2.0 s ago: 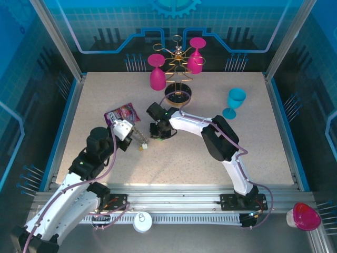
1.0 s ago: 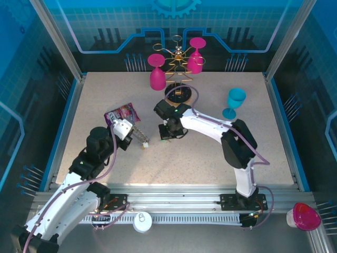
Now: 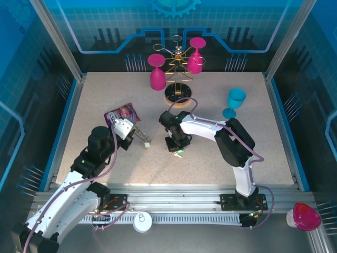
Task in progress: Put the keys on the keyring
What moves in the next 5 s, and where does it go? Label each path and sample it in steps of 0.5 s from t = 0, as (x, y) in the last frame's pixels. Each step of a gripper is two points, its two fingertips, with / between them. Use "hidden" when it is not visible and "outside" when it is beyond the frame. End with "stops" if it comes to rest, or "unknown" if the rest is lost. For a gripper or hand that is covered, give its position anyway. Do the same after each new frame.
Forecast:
large metal keyring with keys: (141, 135) (141, 135) (141, 135) (146, 139) (153, 143) (155, 143) (155, 142) (155, 139) stops
key with green tag: (179, 153) (177, 151) (175, 148) (169, 142) (163, 137) (159, 135) (157, 133) (155, 131) (154, 130) (155, 131) (158, 133)
robot's left gripper: (133, 125)/(133, 125) (133, 125)/(134, 125) (134, 125)/(134, 125) (145, 130)/(145, 130) (153, 135)/(153, 135) (154, 134)/(154, 134) (154, 134)/(154, 134) (154, 131)/(154, 131) (152, 128)/(152, 129) (151, 125)/(151, 125) (154, 125)/(154, 125)
robot's right gripper: (176, 151)/(176, 151) (175, 152)/(176, 151) (174, 149)/(175, 148) (169, 130)/(169, 130) (163, 134)/(163, 133) (158, 133)/(158, 133) (157, 131)/(157, 131) (157, 128)/(158, 127) (156, 126)/(156, 126) (156, 127)/(161, 123) (166, 127)/(170, 120)

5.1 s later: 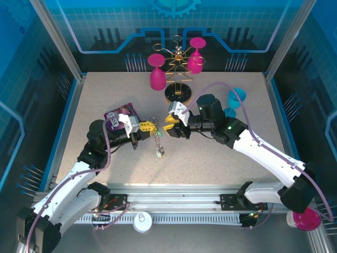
robot's right gripper: (164, 128)/(166, 122) (161, 131)/(161, 126) (159, 129)/(159, 128) (159, 129)/(159, 128) (165, 133)/(166, 126) (161, 130)/(162, 126) (161, 129)/(161, 129) (160, 130)/(160, 130) (168, 131)/(170, 122) (163, 128)/(164, 125) (163, 127)/(163, 127)

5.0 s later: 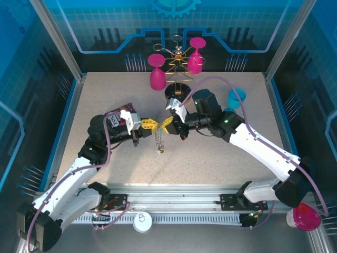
robot's right gripper: (163, 127)/(163, 127) (166, 128)/(168, 121) (163, 125)/(164, 120) (162, 123)/(162, 123) (161, 126)/(161, 126) (161, 130)/(161, 130) (165, 132)/(165, 125) (163, 129)/(163, 128) (162, 129)/(162, 128) (162, 131)/(162, 130) (170, 129)/(174, 121)

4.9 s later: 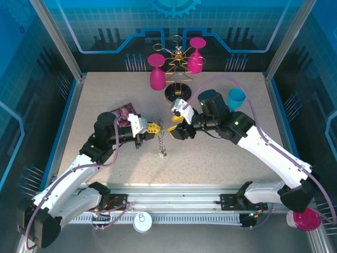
robot's right gripper: (169, 130)/(173, 121) (168, 130)/(172, 123) (165, 128)/(166, 126) (168, 128)/(168, 128) (166, 129)/(169, 123) (163, 132)/(165, 126) (163, 128)/(163, 128) (163, 128)/(163, 128) (167, 135)/(170, 125) (166, 130)/(168, 126) (165, 129)/(165, 129)

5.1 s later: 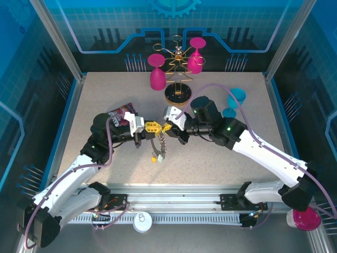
large metal keyring with keys: (159, 140) (160, 140) (160, 140) (164, 141) (166, 141) (165, 141) (167, 141) (144, 142) (162, 145) stops
key with green tag: (164, 130) (164, 130) (165, 131) (167, 131) (169, 130) (172, 131) (164, 128) (151, 133) (178, 145) stops
robot's left gripper: (162, 128)/(162, 128) (162, 128)/(162, 128) (164, 130)/(164, 130) (164, 130)/(164, 130) (164, 131)/(164, 131) (164, 132)/(164, 132) (138, 109)/(154, 122) (107, 112)/(126, 109) (106, 120)/(126, 116) (100, 118)/(120, 115) (111, 121)/(129, 121)
robot's right gripper: (164, 129)/(164, 129) (169, 130)/(173, 121) (167, 140)/(170, 130) (164, 137)/(165, 134) (167, 132)/(167, 132) (171, 133)/(171, 133) (163, 132)/(164, 131) (150, 135)/(150, 135) (183, 143)/(186, 136) (216, 122)/(229, 118) (214, 127)/(228, 123)

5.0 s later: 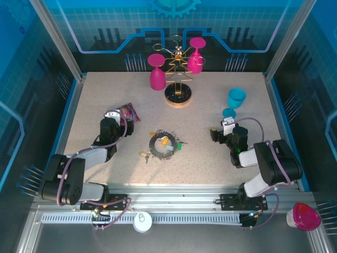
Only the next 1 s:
robot's right gripper: (214, 128)/(228, 124) (217, 117)/(234, 114) (217, 118)/(234, 115)

